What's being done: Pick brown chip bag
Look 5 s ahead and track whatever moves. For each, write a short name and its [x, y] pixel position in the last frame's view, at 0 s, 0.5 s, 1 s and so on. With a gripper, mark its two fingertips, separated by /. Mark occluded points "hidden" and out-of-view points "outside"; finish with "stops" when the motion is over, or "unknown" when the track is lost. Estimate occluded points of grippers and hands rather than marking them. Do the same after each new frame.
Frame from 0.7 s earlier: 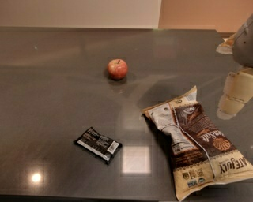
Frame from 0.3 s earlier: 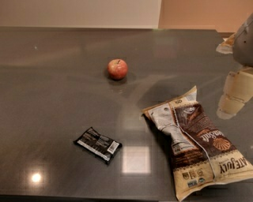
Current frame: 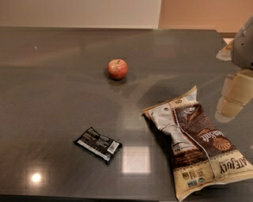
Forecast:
brown chip bag: [196, 144] [196, 144] [196, 144] [196, 144] [196, 144] [196, 144] [196, 144] [196, 144] [199, 140] [206, 133] [211, 118]
robot gripper: [220, 120]/[219, 56] [215, 136]/[221, 74] [209, 152]/[222, 91] [204, 169]/[222, 106] [201, 178]/[221, 116] [201, 179]/[224, 121] [202, 178]/[225, 123] [202, 172]/[223, 130] [204, 162]/[217, 141] [208, 149]/[215, 141] [213, 130]/[218, 123]

